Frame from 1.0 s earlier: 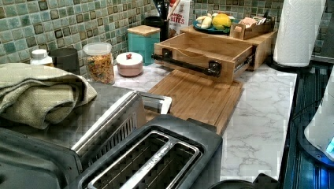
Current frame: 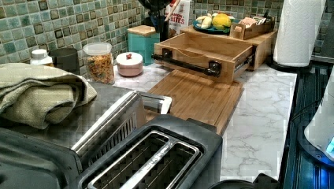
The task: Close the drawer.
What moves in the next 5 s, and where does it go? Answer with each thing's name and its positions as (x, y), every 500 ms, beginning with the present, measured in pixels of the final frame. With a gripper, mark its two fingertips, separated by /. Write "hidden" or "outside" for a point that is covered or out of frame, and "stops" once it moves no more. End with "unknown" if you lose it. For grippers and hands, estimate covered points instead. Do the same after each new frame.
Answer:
wooden drawer with black handle: (204, 56) (204, 56) (204, 56) (204, 56) (205, 55) (208, 54) (215, 50) (222, 45) stops
black robot gripper: (158, 31)/(161, 32) (155, 54)/(158, 54) (159, 70)/(162, 70) (163, 68)/(166, 68) (169, 67)/(172, 68) (174, 66)/(177, 66) (184, 60)/(187, 61) (195, 54)/(198, 54) stops

